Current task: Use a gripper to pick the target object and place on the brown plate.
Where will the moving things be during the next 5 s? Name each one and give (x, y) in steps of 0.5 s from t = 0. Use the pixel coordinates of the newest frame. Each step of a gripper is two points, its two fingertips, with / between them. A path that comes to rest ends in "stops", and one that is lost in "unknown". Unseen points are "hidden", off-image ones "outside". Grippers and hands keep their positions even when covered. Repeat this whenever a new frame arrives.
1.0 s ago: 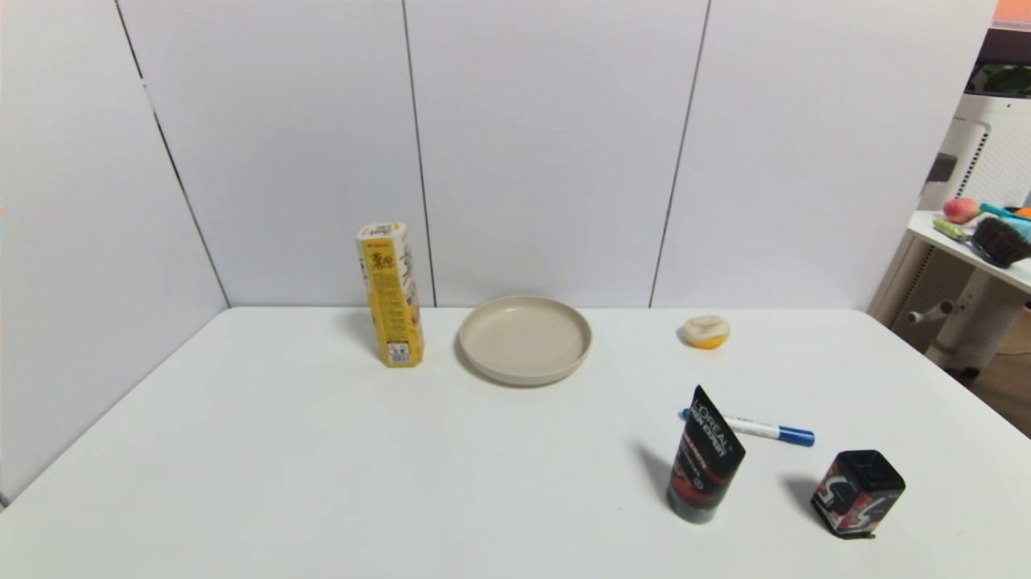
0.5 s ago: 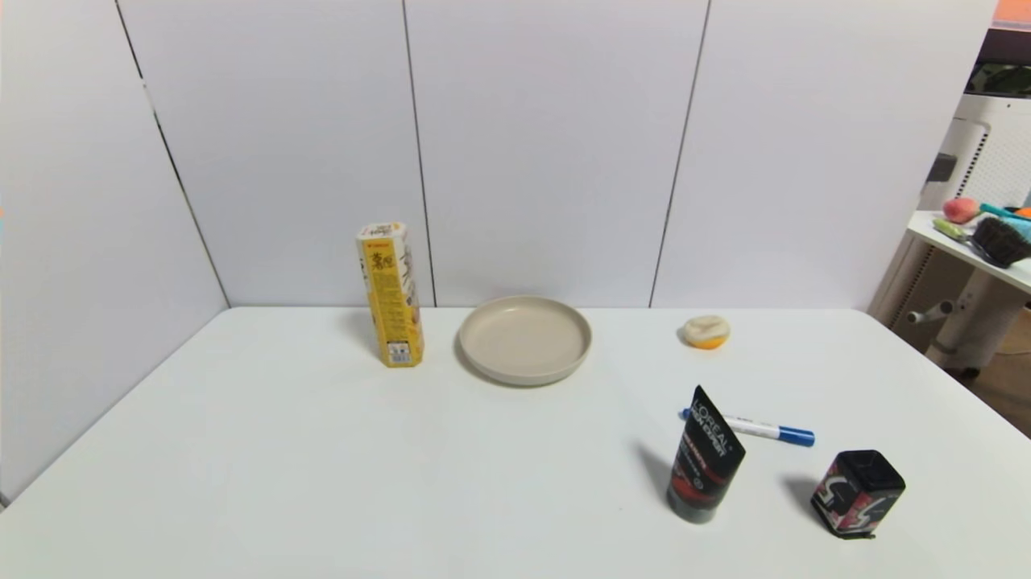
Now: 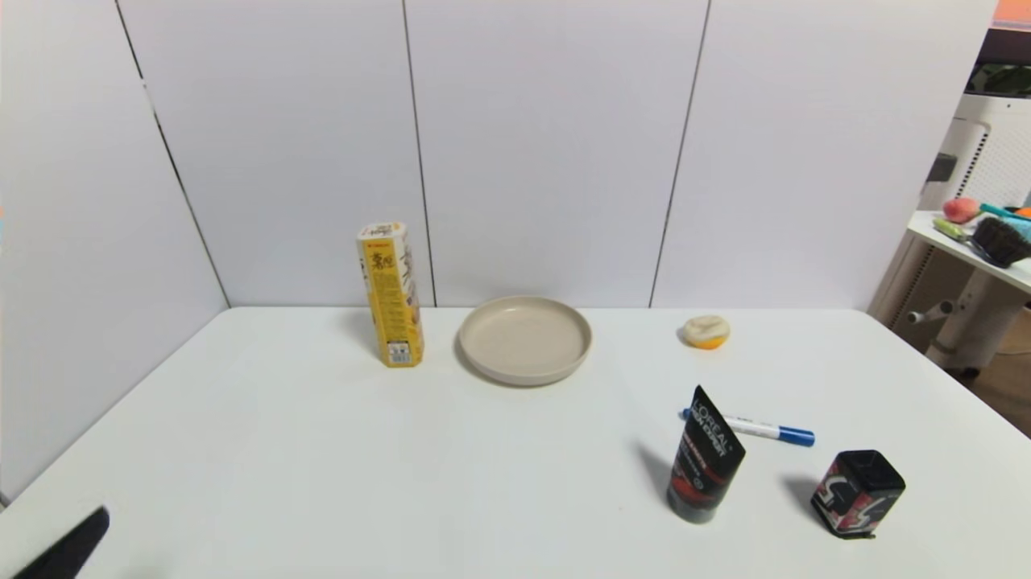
yellow snack box: (391, 296) (391, 296) (391, 296) (391, 296) (391, 296) (391, 296) (391, 296) (391, 296) (389, 292) (421, 265) (501, 239)
robot's left gripper: outside/(90, 513) (178, 229)/(262, 252) (304, 218)/(368, 238) (341, 252)/(401, 266) (344, 263)/(405, 272) (357, 265)/(417, 272) (365, 259)/(424, 266) (362, 260)/(422, 265) (377, 263)/(408, 266) (402, 223)/(436, 227) (495, 201)/(530, 208)

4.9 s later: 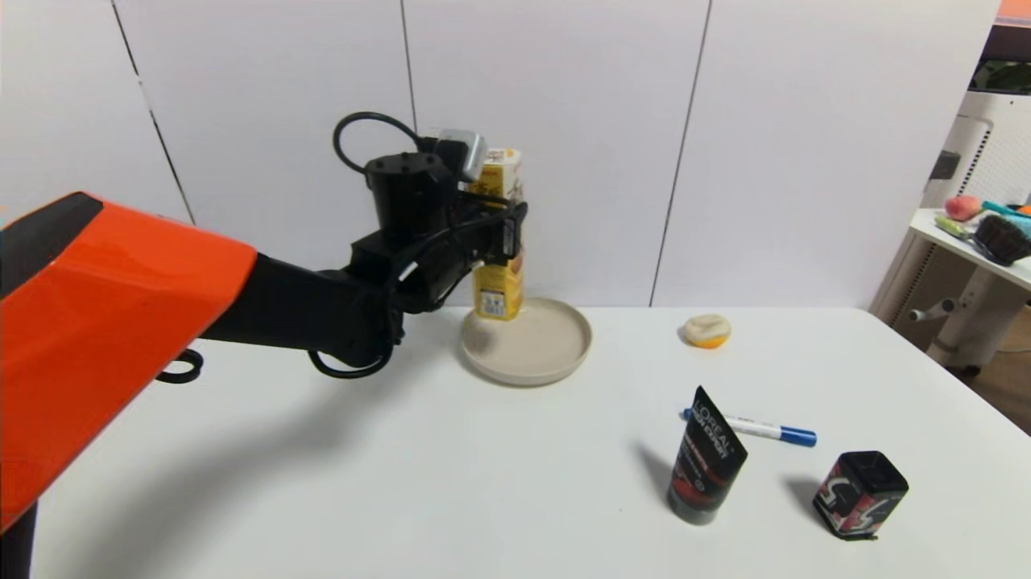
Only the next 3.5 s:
yellow snack box: (498, 235) (521, 267) (525, 278) (525, 285) stops
robot's left gripper: (486, 198)/(521, 205) (517, 233)/(550, 241) (519, 248)/(559, 258) (509, 235)/(562, 248) (454, 249)/(520, 272) (198, 418)/(282, 461) (22, 558)/outside outside

